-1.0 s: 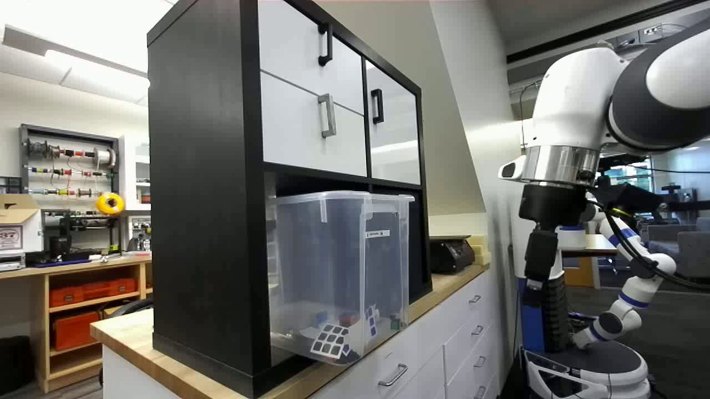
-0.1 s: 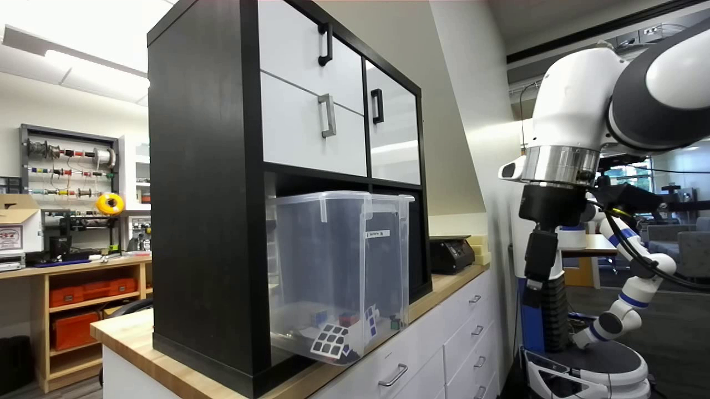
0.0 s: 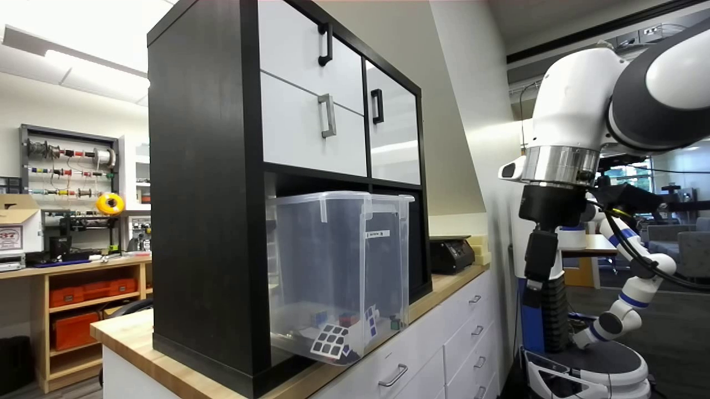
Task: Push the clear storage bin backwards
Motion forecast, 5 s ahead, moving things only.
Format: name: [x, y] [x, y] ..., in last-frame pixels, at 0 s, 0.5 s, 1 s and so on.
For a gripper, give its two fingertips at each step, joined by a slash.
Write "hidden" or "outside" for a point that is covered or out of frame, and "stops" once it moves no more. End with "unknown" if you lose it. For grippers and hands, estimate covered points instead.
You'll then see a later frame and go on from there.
clear storage bin: [335, 276] [335, 276] [335, 276] [335, 276] [335, 276] [335, 276] [333, 276] [331, 276] [327, 275] [320, 274] [314, 273]
black robot gripper: [530, 306]/[537, 292] [530, 306]/[537, 292] [526, 305]/[533, 291] [492, 299]/[502, 285] [458, 292]/[471, 279] [426, 286]/[441, 274] [400, 283]/[418, 271] [374, 279]/[395, 268] [352, 276]/[374, 265] [335, 274]/[358, 264] [322, 276]/[347, 265]

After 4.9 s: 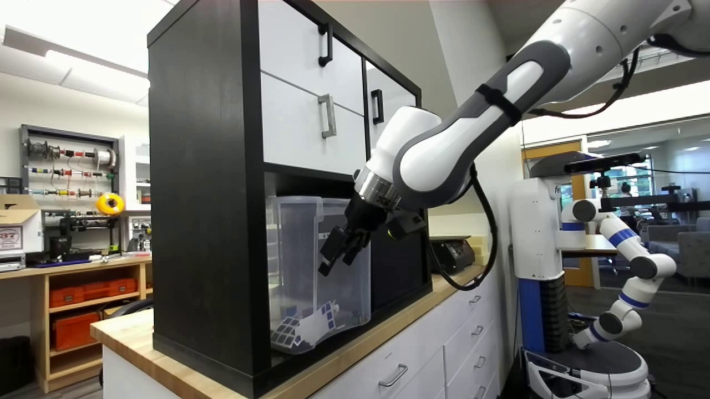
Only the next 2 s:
black robot gripper: [323, 275]/[347, 264] [320, 279]/[345, 268] [336, 283]/[359, 272] [379, 288]/[398, 274] [423, 293]/[437, 277]

